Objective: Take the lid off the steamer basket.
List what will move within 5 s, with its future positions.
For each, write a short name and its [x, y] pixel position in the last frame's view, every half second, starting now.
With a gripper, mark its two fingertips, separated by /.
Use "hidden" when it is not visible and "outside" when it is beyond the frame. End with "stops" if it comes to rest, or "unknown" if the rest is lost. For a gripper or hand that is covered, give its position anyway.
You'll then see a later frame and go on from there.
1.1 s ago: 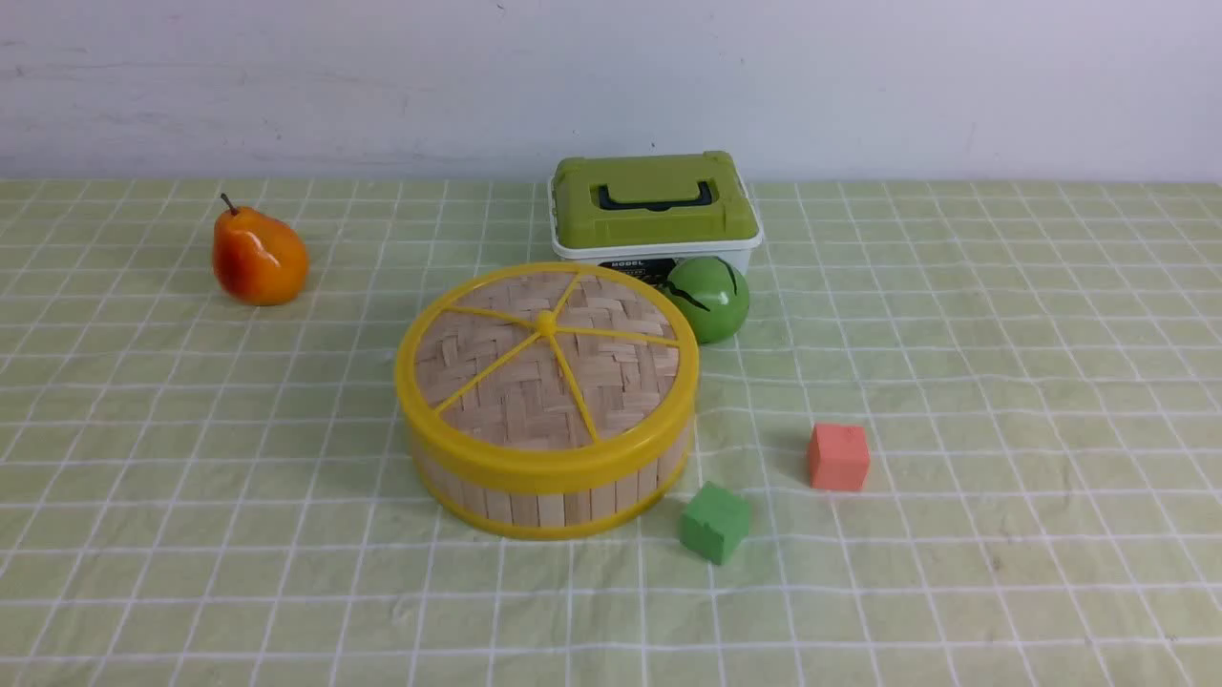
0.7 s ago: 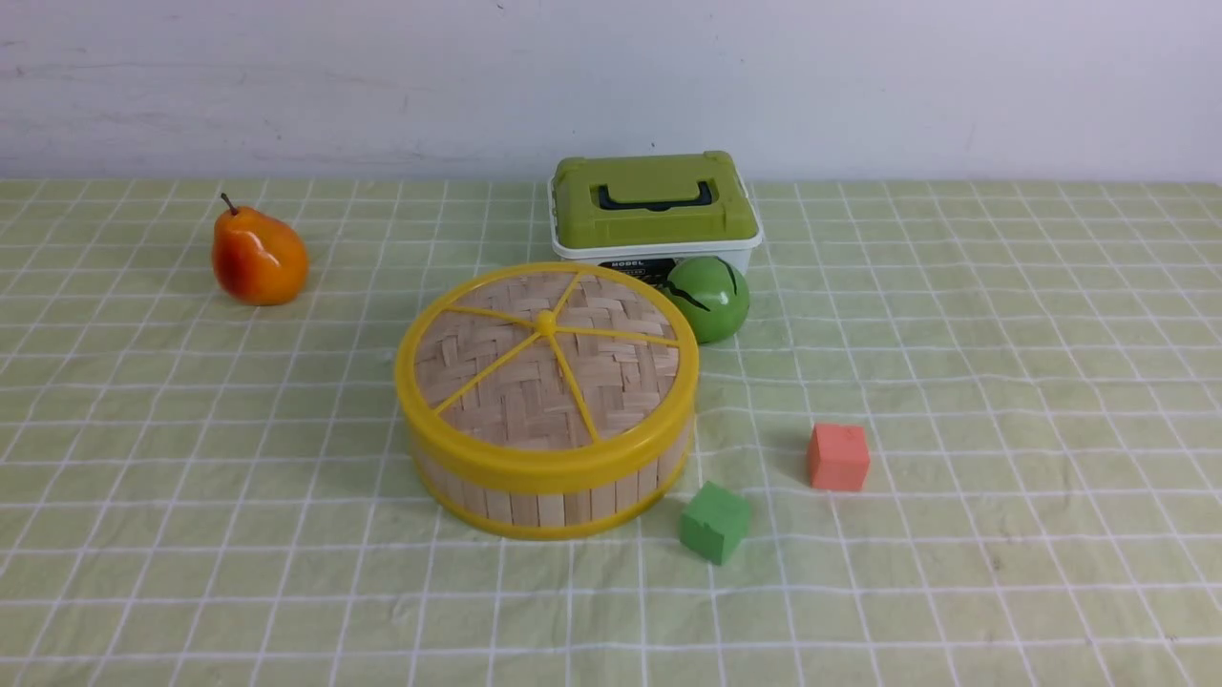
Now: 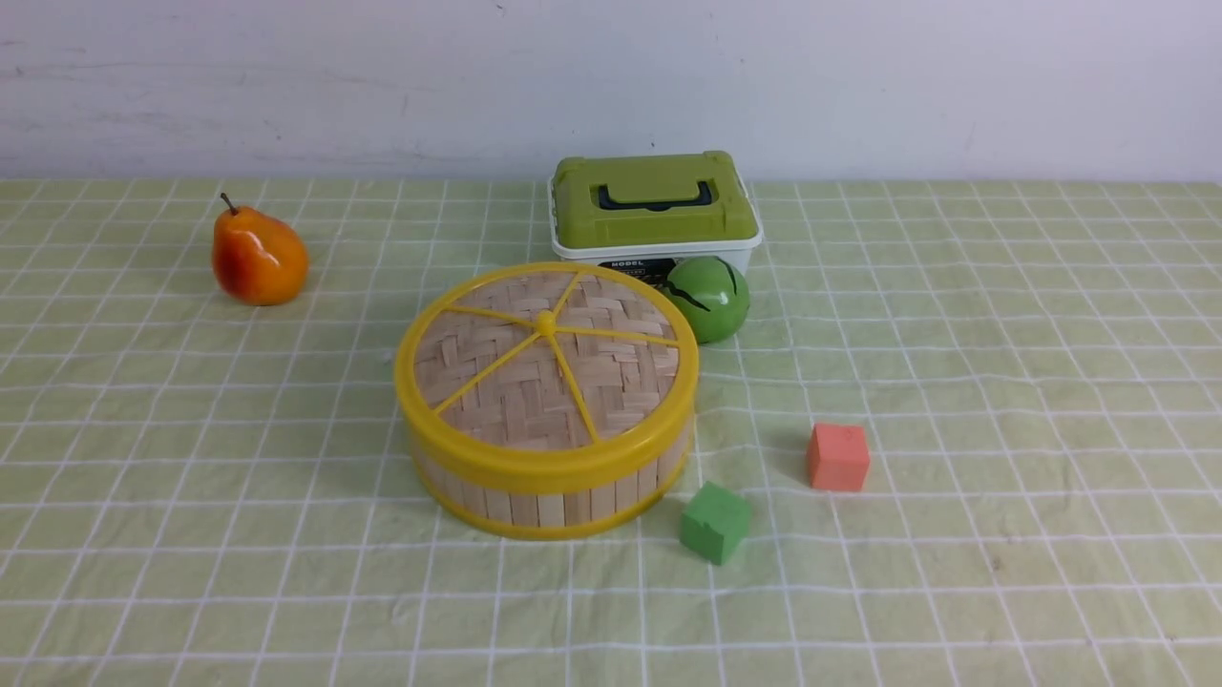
yellow-rimmed woven bamboo lid: [548, 370] [548, 370] [548, 370] [548, 370] [548, 370] [548, 370] [548, 370] [548, 370] [544, 320] [541, 267] [339, 358]
robot's left gripper: outside outside outside outside [34, 146]/[34, 146] [382, 282]/[382, 282] [508, 256]/[533, 259] [529, 319]/[577, 326] [537, 325]/[556, 328] [524, 230]/[542, 233] [168, 118]/[192, 120]

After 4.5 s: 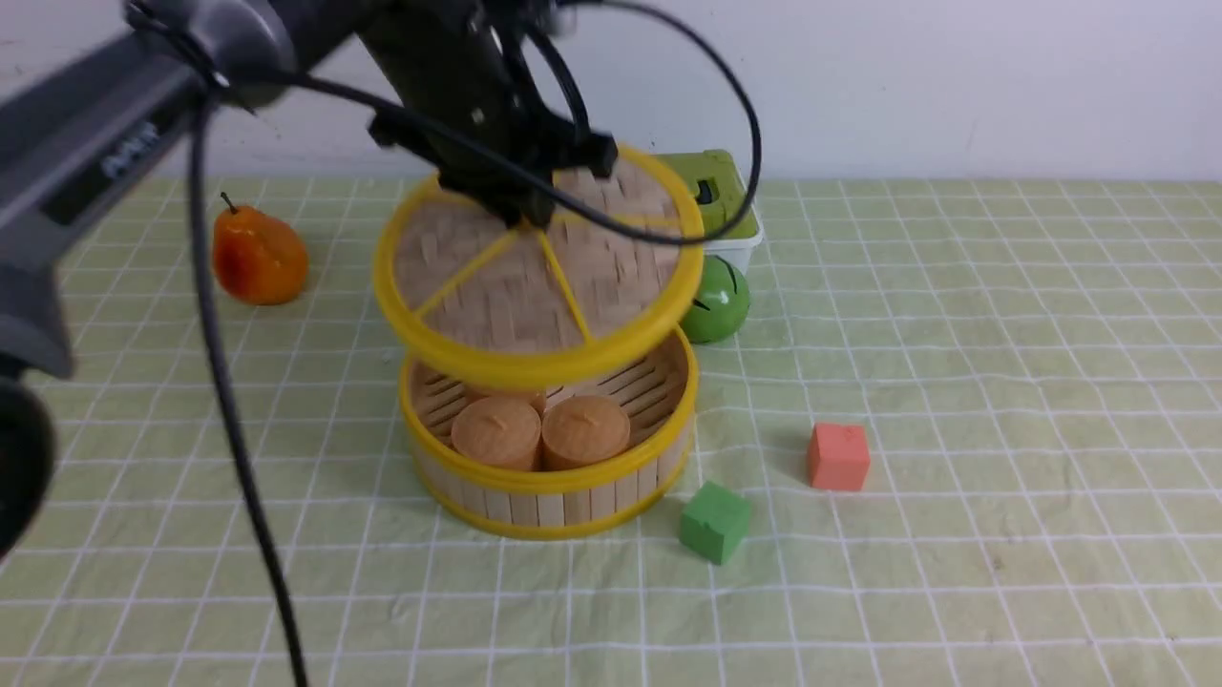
yellow-rimmed woven bamboo lid: [540, 263] [324, 365] [217, 434] [239, 443] stops
robot's left gripper: [516, 204]/[533, 207] [149, 154]/[173, 155] [219, 402]/[238, 399] [111, 176]/[155, 167] [24, 317]/[24, 317] [11, 568]/[11, 568] outside outside stops

